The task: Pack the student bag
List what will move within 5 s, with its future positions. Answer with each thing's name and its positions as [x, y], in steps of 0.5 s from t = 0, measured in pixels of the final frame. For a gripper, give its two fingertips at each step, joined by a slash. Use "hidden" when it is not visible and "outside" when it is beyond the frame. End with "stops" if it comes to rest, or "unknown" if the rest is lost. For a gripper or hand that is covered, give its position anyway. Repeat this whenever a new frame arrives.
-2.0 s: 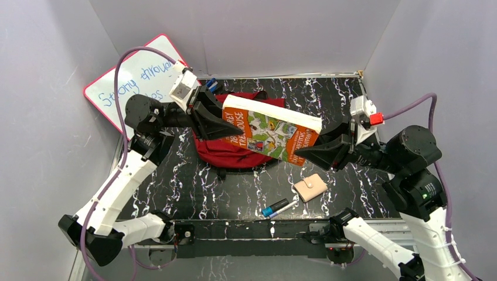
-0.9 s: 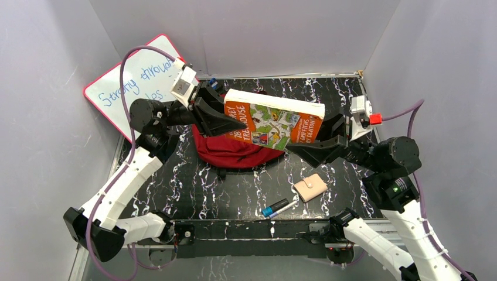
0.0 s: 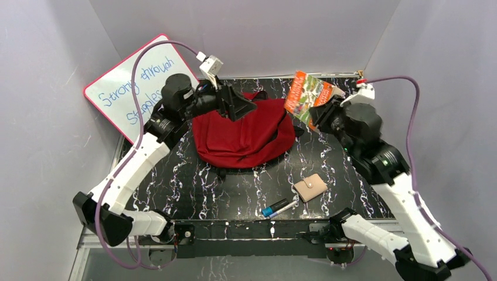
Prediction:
orange paperback book: [313, 101] [338, 118] [341, 126] [334, 127] [316, 116] [300, 115] [286, 119] hidden hidden hidden hidden
left gripper: [257, 107]/[250, 103] [271, 109]/[268, 97] [290, 116]/[295, 103] [286, 122]/[291, 115] [274, 111]/[278, 105] [269, 108]/[273, 103] [267, 110]/[271, 106] stops
right gripper: [309, 110]/[318, 111] [333, 127]/[340, 125] [339, 133]/[345, 131] [333, 134]/[339, 132] [316, 123]/[323, 126] [301, 120]/[309, 125] [288, 123]/[296, 127] [273, 124]/[278, 128] [265, 121]/[269, 126] [266, 118]/[269, 126] [270, 115]/[275, 123]

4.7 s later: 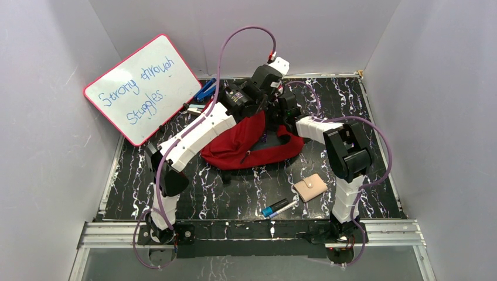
left gripper: [267, 111]/[271, 107] [266, 113]/[270, 109] [271, 119]/[278, 109] [260, 130]/[267, 118] [235, 148]/[239, 136] [229, 158]/[231, 148] [229, 162]/[230, 153] [229, 162]/[231, 154] [230, 162]/[232, 154] [233, 171]/[239, 162] [235, 169]/[244, 160]
right gripper: [266, 116]/[269, 126] [273, 113]/[280, 120] [289, 135]/[295, 138] [291, 144]/[297, 147] [275, 153]/[285, 157] [247, 166]/[257, 169] [243, 162]/[251, 165] [247, 163]/[252, 165] [257, 163]/[261, 165] [264, 162]/[268, 163] [263, 159]/[267, 162]

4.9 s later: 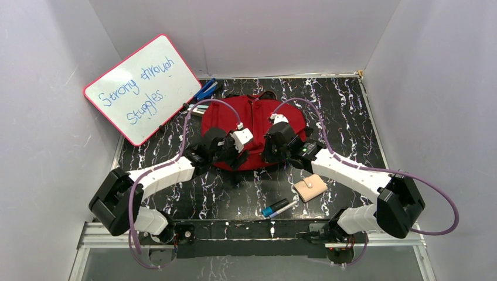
red backpack: [252, 132] [253, 133] [253, 133] [250, 133] [247, 135] [245, 135] [244, 136] [241, 136] [237, 140] [234, 144] [233, 147]
left gripper: [235, 169]/[245, 160] [235, 168]/[241, 163] [234, 168]/[238, 165] [227, 169]/[231, 165] [217, 168]/[221, 165] [216, 167]/[224, 157] [233, 170]/[245, 159] [246, 171]/[254, 164] [233, 175]/[239, 169] [221, 178]/[224, 174] [222, 184]/[228, 177]
right gripper: [262, 159]/[266, 161] [265, 160]/[269, 162] [272, 155]/[276, 157] [278, 148]/[282, 150] [286, 141]/[290, 144] [282, 145]/[286, 147] [274, 153]/[279, 155] [278, 154]/[283, 156] [281, 147]/[287, 149] [285, 140]/[290, 142] [278, 147]/[285, 149]

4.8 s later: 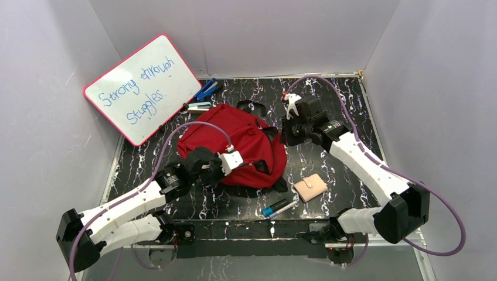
red backpack: [233, 146] [233, 149] [233, 151] [232, 150] [232, 150] [233, 150] [233, 150] [233, 150] [238, 149] [251, 148] [251, 150]
left gripper: [221, 179]/[225, 175] [223, 193]/[235, 181] [224, 198]/[240, 183] [222, 191]/[232, 184] [223, 191]/[231, 184] [223, 191]/[231, 184] [223, 191]/[231, 184] [223, 191]/[231, 184] [224, 190]/[232, 184] stops
right gripper: [281, 142]/[287, 144] [272, 155]/[280, 158] [273, 164]/[282, 167] [276, 172]/[283, 175] [262, 166]/[271, 169] [247, 146]/[258, 150] [266, 144]/[275, 147] [271, 144]/[277, 146] [281, 143]/[285, 144] [304, 140]/[309, 141] [284, 139]/[296, 143]

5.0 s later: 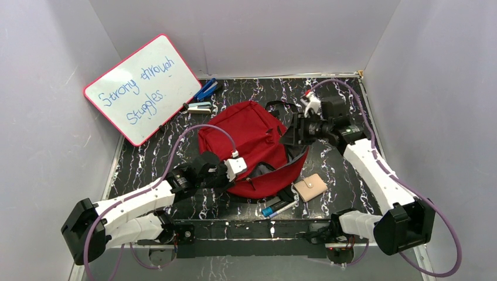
right gripper: [281, 140]/[294, 144] [266, 159]/[277, 162] [253, 174]/[263, 178] [255, 181]/[264, 185] [256, 181]/[265, 185] [253, 175]/[262, 178] [250, 187]/[260, 186] [250, 180]/[259, 181] [254, 181]/[260, 183] [258, 181]/[263, 183] [265, 177]/[269, 180]

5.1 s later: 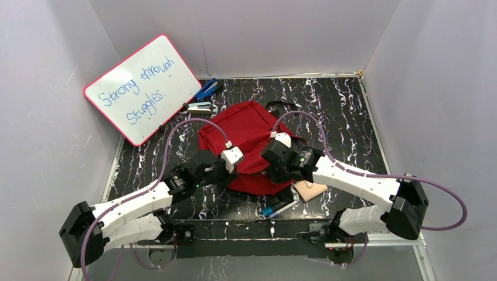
left gripper: [228, 183]/[235, 177] [223, 182]/[230, 175] [221, 181]/[228, 174] [221, 181]/[228, 174] [222, 181]/[229, 174] [220, 180]/[227, 173] [215, 179]/[221, 171] [225, 181]/[235, 169] [238, 183]/[252, 169] [240, 180]/[254, 171] [229, 183]/[244, 174]
right gripper: [266, 177]/[271, 180] [268, 174]/[275, 179] [262, 179]/[270, 185] [255, 184]/[263, 190] [257, 183]/[263, 187] [264, 178]/[269, 182] [276, 167]/[280, 170] [276, 166]/[280, 169] [276, 166]/[280, 168] [277, 166]/[281, 168] [273, 162]/[277, 164]

